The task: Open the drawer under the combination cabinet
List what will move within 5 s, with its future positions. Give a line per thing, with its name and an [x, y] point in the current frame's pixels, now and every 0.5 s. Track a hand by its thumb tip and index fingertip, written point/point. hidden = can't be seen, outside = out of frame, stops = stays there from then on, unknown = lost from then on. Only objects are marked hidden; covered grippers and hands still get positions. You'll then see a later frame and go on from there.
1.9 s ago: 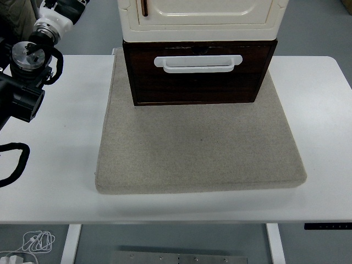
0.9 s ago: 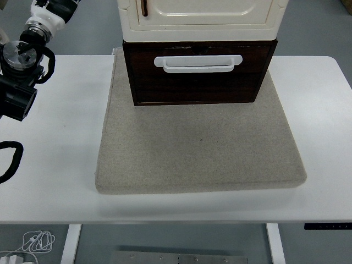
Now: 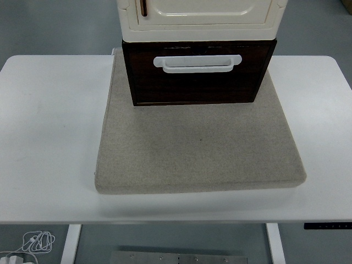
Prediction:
black and white robot hand: outside outside outside [209, 68]/[247, 20] [184, 84]/[219, 46] [185, 83]/[211, 50] [190, 87]/[214, 54] [195, 91]/[216, 58] [196, 92]/[215, 60] [195, 96]/[215, 63] [195, 99]/[215, 66]

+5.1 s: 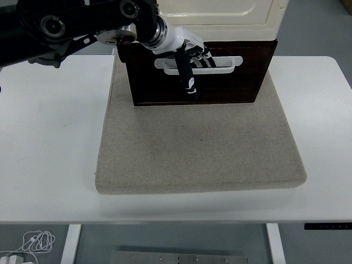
dark wooden drawer with white handle: [199, 61] [200, 63] [201, 67] [202, 71] [204, 75] [205, 80] stops
black and white robot hand: [195, 100]/[215, 67] [196, 104]/[217, 71] [199, 110]/[223, 77] [203, 118]/[230, 85] [204, 127]/[236, 95] [203, 131]/[239, 101] [218, 109]/[261, 74] outside outside outside outside

